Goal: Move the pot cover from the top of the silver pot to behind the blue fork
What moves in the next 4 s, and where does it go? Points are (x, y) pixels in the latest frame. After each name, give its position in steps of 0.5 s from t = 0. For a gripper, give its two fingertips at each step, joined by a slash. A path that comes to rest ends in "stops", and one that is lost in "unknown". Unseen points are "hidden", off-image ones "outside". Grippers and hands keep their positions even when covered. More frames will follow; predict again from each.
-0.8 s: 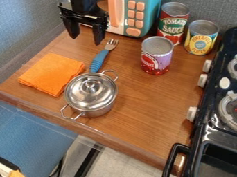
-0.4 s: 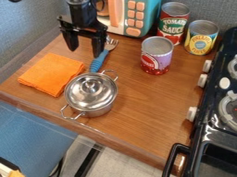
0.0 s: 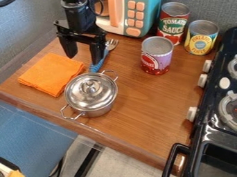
silver pot lid: (91, 91) (91, 91) (90, 91) (90, 91) (89, 74) (85, 54) (77, 44) (75, 45) (76, 45)
black robot gripper: (71, 58)/(95, 64) (74, 76)/(99, 87) (80, 83)/(94, 90) (82, 85)/(91, 89) (81, 67)/(90, 71) (77, 47)/(86, 49) (69, 38)/(79, 40) (69, 38)/(78, 40) (70, 40)/(79, 41)

